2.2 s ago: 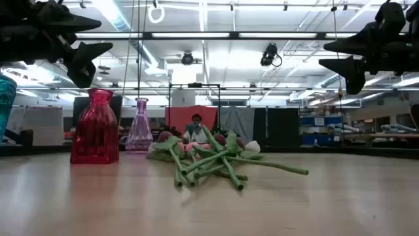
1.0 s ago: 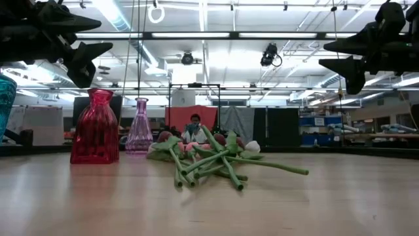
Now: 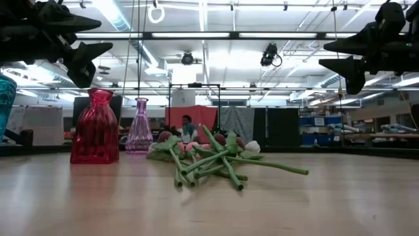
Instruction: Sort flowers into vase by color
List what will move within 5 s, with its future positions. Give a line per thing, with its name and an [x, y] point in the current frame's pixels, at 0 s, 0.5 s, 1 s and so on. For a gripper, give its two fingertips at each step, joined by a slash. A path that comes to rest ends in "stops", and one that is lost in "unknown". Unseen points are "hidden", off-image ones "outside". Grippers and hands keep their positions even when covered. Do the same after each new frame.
robot's left gripper: [111, 46]/[100, 26] [111, 46]/[100, 26] [114, 28]/[105, 8] [116, 32]/[109, 13] [122, 32]/[115, 15] [132, 42]/[125, 25] [130, 43]/[123, 25] [125, 47]/[116, 28] [121, 52]/[116, 37] [118, 58]/[113, 44] [113, 55]/[105, 38]
robot's right gripper: [323, 49]/[318, 64] [323, 49]/[318, 64] [323, 48]/[318, 63] [326, 29]/[321, 45] [314, 45]/[310, 60] [271, 72]/[275, 85] [220, 90]/[228, 101] [167, 123]/[179, 130] [162, 149]/[173, 151] [168, 157]/[170, 157] [184, 147]/[184, 147]

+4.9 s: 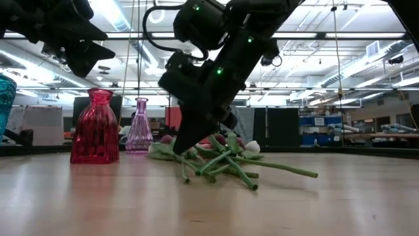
dark red tulip: [215, 151] [215, 151] [215, 151] [217, 152] [229, 146] [238, 111] [220, 65] [185, 46] [150, 28] [152, 29] [154, 31]
dark red tulip: [227, 158] [227, 158] [227, 158] [223, 158] [211, 157] [199, 157] stops
pink tulip: [244, 161] [243, 161] [243, 161] [240, 160] [229, 159] [220, 159] stops
robot's left gripper: [113, 55]/[106, 39] [111, 62]/[104, 46] [112, 62]/[106, 46] [112, 67]/[105, 52] [110, 70]/[104, 56] [109, 74]/[105, 61] [109, 52]/[101, 35] [110, 57]/[108, 46] [105, 56]/[103, 46] [105, 59]/[104, 51] [105, 60]/[104, 52]
robot's right gripper: [178, 151]/[179, 151] [223, 133]/[229, 136] [229, 141]/[240, 144] [226, 158]/[242, 161] [237, 162]/[241, 162] [267, 121]/[268, 121] [183, 43]/[183, 44] outside [151, 16]/[151, 17] [149, 29]/[149, 30] [153, 29]/[153, 30]

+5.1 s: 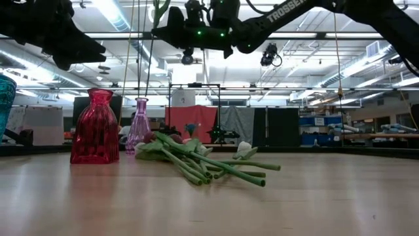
dark red tulip: [155, 31] [152, 50] [149, 69] [146, 81] stops
dark red tulip: [200, 157] [200, 157] [200, 157] [200, 157] [200, 157] [200, 157] [200, 157] [200, 157] [202, 157] [195, 126] [182, 74]
pink tulip: [221, 159] [221, 159] [221, 159] [221, 159] [221, 159] [221, 159] [221, 159] [221, 159] [221, 159] [228, 158] [238, 158]
white tulip: [238, 158] [238, 158] [238, 158] [238, 158] [238, 158] [238, 158] [238, 158] [238, 158] [238, 158] [242, 157] [250, 157]
robot's left gripper: [105, 60]/[105, 52] [105, 60]/[105, 53] [105, 60]/[105, 52] [107, 55]/[106, 46] [105, 54]/[103, 42] [103, 53]/[100, 38] [107, 69]/[102, 53] stops
robot's right gripper: [153, 30]/[153, 30] [150, 35]/[150, 36] [149, 64]/[153, 68] [164, 81]/[171, 88] [180, 66]/[189, 75] [186, 109]/[197, 115] [184, 124]/[197, 127] [184, 146]/[196, 147] [191, 161]/[202, 162] [207, 154]/[208, 154] [212, 72]/[212, 72]

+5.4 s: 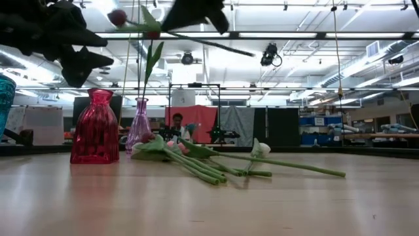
dark red tulip: [172, 33] [148, 18] [149, 24] [143, 34] [143, 38] [144, 42] [146, 51] [158, 35] [170, 16] [179, 26] [184, 38]
robot's left gripper: [112, 62]/[106, 45] [131, 37]/[123, 18] [134, 27]/[126, 8] [133, 25]/[129, 13] [141, 13]/[140, 10] outside outside [148, 24]/[144, 9] [129, 36]/[124, 20] [121, 28]/[113, 8] [122, 44]/[119, 29]
robot's right gripper: [161, 27]/[162, 27] [144, 5]/[144, 6] [143, 18]/[144, 19] [142, 34]/[149, 43] [136, 27]/[150, 47] [133, 43]/[144, 56] [141, 55]/[143, 56] [154, 48]/[155, 48] [165, 16]/[165, 17] [175, 34]/[175, 35] [181, 44]/[181, 45]

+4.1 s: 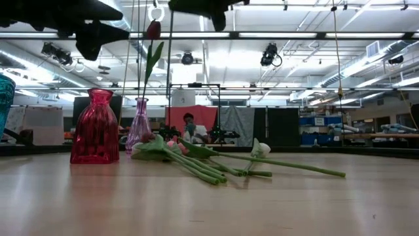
dark red tulip: [172, 12] [180, 29] [184, 36] [175, 34] [165, 40] [160, 48] [156, 65] [151, 82] [151, 84] [152, 86] [152, 87]
robot's left gripper: [128, 35]/[122, 17] [120, 28]/[112, 9] [119, 39]/[114, 25] [113, 61]/[108, 49] [108, 58]/[101, 45] [108, 59]/[102, 45] [108, 59]/[104, 45] [109, 57]/[104, 43] [108, 51]/[103, 37] [106, 45]/[99, 29] [103, 41]/[94, 24]
robot's right gripper: [170, 8]/[171, 9] [178, 33]/[178, 34] [180, 40]/[180, 41] [178, 29]/[179, 30] [161, 40]/[162, 41] [157, 43]/[157, 44] [147, 67]/[148, 68] [147, 81]/[149, 83] [175, 77]/[178, 81] [195, 79]/[199, 82] [220, 91]/[226, 95]

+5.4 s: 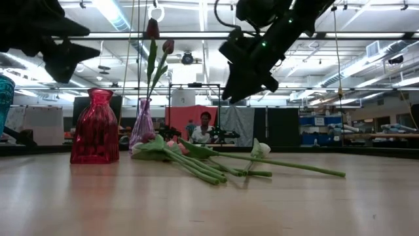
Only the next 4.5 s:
pink tulip: [246, 158] [246, 158] [246, 158] [253, 157] [230, 106] [143, 33] [115, 4] [106, 3] [103, 9] [105, 12]
red glass vase: [96, 128] [96, 128] [96, 128] [96, 128] [96, 128] [96, 128] [98, 128] [101, 128] [105, 128] [106, 128]
robot's left gripper: [98, 54]/[88, 34] [98, 66]/[89, 46] [99, 74]/[91, 56] [99, 75]/[91, 57] [98, 76]/[89, 58] [89, 81]/[76, 62] [86, 106]/[76, 95] [95, 115]/[88, 111] [98, 116]/[91, 113] [97, 117]/[90, 113]
robot's right gripper: [222, 101]/[230, 104] [204, 130]/[214, 132] [213, 148]/[222, 149] [226, 163]/[229, 162] [217, 104]/[217, 104] outside outside outside outside outside

